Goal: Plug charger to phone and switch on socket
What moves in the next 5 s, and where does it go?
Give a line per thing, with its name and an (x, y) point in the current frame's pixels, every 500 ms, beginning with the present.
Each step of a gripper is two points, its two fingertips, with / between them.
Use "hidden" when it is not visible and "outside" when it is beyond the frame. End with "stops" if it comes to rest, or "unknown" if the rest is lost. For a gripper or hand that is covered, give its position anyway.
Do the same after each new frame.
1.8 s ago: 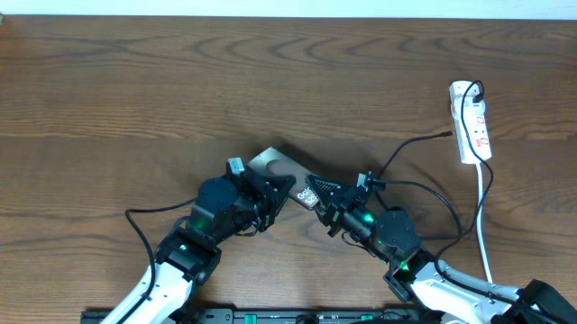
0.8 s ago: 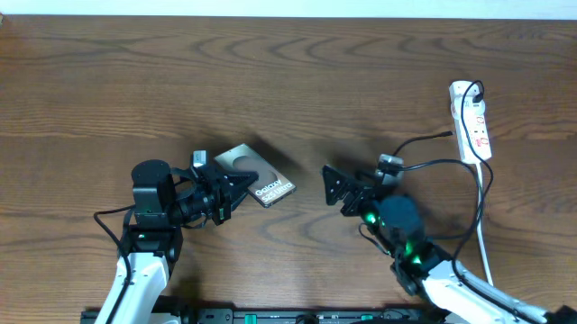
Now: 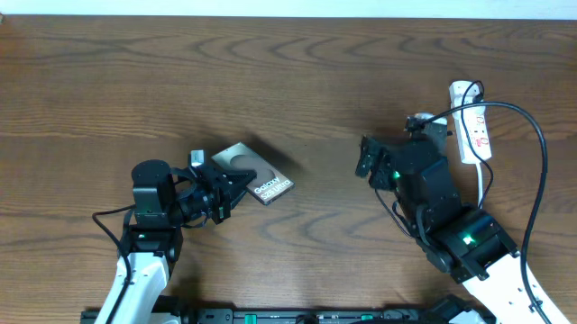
Galaxy smartphone: (252, 174) (252, 174) (252, 173) (251, 172) (251, 172) (250, 171) (250, 171) (250, 172) (249, 170) (233, 152) (247, 148)
black charger cable: (437, 169) (437, 169) (437, 169) (435, 169) (427, 175) (422, 179) (422, 179) (422, 179) (421, 183) (413, 194) (411, 197)
robot's left gripper: (254, 175)/(254, 174) (254, 175)/(254, 173) (254, 174)/(254, 173) (253, 174)/(253, 173) (252, 173)/(252, 172) (252, 173)/(252, 171) (251, 172)/(251, 171) (252, 173)/(252, 172) (255, 176)/(255, 174) (233, 159)/(233, 158) (251, 154)/(251, 153)
robot's right gripper: (366, 141)/(412, 151) (384, 132)/(414, 146) (397, 136)/(420, 156) (408, 131)/(415, 137) (356, 149)/(359, 150) (327, 191)/(365, 188) (340, 162)/(363, 167) (353, 163)/(355, 163) (341, 170)/(341, 170) (324, 213)/(324, 213) (319, 221)/(319, 221)

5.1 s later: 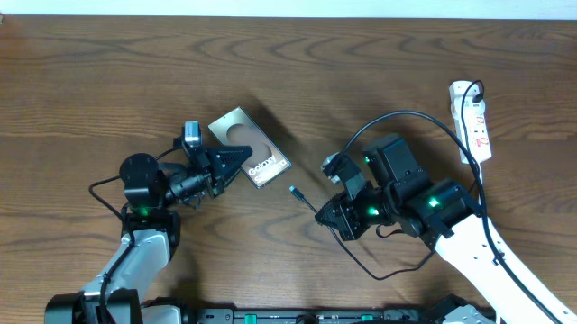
Galaxy smartphone: (250, 148) (253, 146) (254, 146) (254, 147) (253, 147) (253, 147) (255, 144) (258, 140) (261, 134) (268, 130) (285, 152)
robot's left gripper: (250, 151)/(250, 150) (254, 149)/(254, 148) (254, 149)/(254, 148) (254, 149)/(254, 148) (254, 149)/(254, 148) (254, 149)/(254, 148) (254, 145)/(254, 144) (262, 147)/(262, 146) (266, 139)/(266, 138) (270, 134)/(270, 134) (293, 167)/(294, 167)
robot's right gripper: (318, 218)/(318, 218) (311, 206)/(311, 206) (310, 202)/(310, 202) (307, 205)/(307, 205) (306, 205)/(306, 205) (305, 203)/(305, 203) (300, 196)/(300, 196) (297, 191)/(297, 191) (296, 182)/(296, 182) (290, 183)/(296, 179) (331, 186)/(354, 171)

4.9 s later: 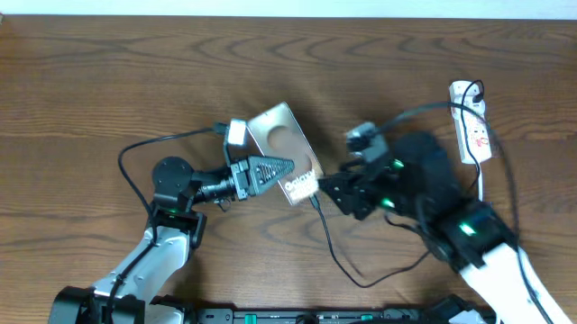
Galaxy smartphone: (285, 154) (284, 145) (279, 143) (274, 144) (279, 150) (271, 148) (269, 145) (267, 144) (273, 150) (279, 156) (299, 152)
robot's left gripper: (292, 163)/(292, 163) (289, 155)/(290, 155) (285, 153)/(285, 153) (284, 156)/(284, 157) (285, 161)/(285, 161) (277, 158)/(277, 158) (276, 156)/(277, 157) (276, 155)/(276, 156) (279, 159)/(279, 160) (286, 167)/(286, 168) (294, 167)/(295, 168)
robot's right gripper: (321, 182)/(340, 169) (333, 208)/(356, 193) (309, 203)/(321, 194) (303, 189)/(303, 189) (300, 199)/(312, 188) (306, 219)/(319, 207) (304, 202)/(304, 202) (299, 196)/(299, 196) (302, 198)/(302, 198) (298, 213)/(314, 195) (352, 203)/(399, 174)

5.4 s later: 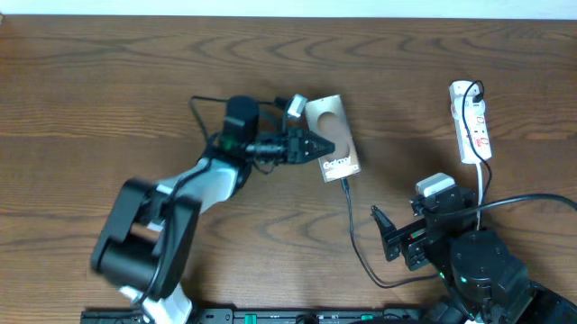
Galaxy smartphone: (332, 139) (346, 144) (356, 149) (347, 154) (343, 162) stops
robot's left gripper: (334, 147)/(335, 147) (369, 136)/(370, 136) (351, 161)/(352, 161) (347, 163)/(348, 163) (343, 171)/(344, 171) (335, 168)/(344, 168) (327, 166)/(340, 167) (326, 166)/(340, 167) (263, 147)/(298, 149) (175, 173)/(229, 181) (107, 229)/(161, 227)
robot's right gripper: (375, 208)/(428, 184) (379, 207)/(433, 185) (379, 208)/(433, 186) (379, 208)/(433, 186) (379, 207)/(433, 186) (379, 208)/(433, 186) (379, 207)/(433, 186) (379, 207)/(433, 186) (382, 210)/(436, 192) (465, 175)/(478, 181) (515, 160)/(515, 160)

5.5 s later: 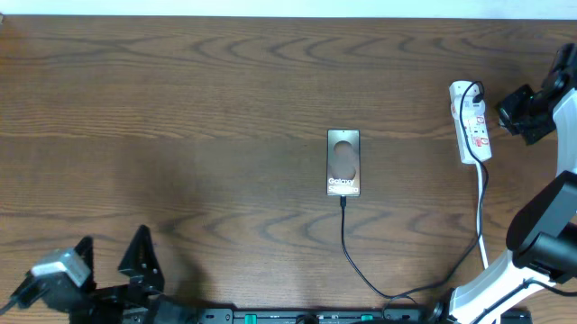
robot's left gripper: (91, 235)/(145, 225) (66, 281)/(119, 260) (74, 293)/(127, 271) (74, 293)/(127, 271) (74, 293)/(127, 271) (75, 293)/(127, 271) (74, 293)/(127, 271) (70, 299)/(122, 272) (65, 284)/(116, 258) (97, 221)/(142, 198) (134, 191)/(174, 177)
robot's right gripper: (504, 122)/(504, 122) (493, 114)/(493, 114) (484, 111)/(484, 111) (487, 107)/(487, 107) (482, 118)/(482, 118) (489, 124)/(489, 124) outside outside outside outside outside

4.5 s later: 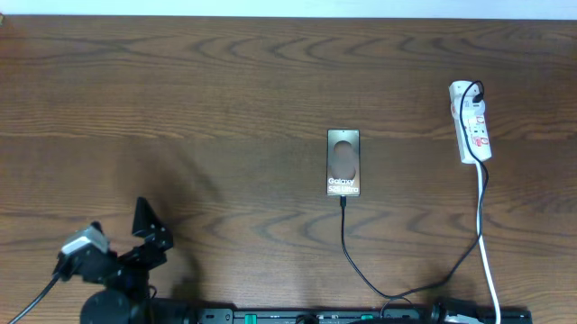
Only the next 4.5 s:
robot's left gripper: (97, 221)/(142, 198) (134, 191)/(174, 177) (143, 191)/(182, 178) stops
robot's right gripper: outside outside outside outside outside outside outside outside (499, 223)/(554, 224) (439, 173)/(479, 180)

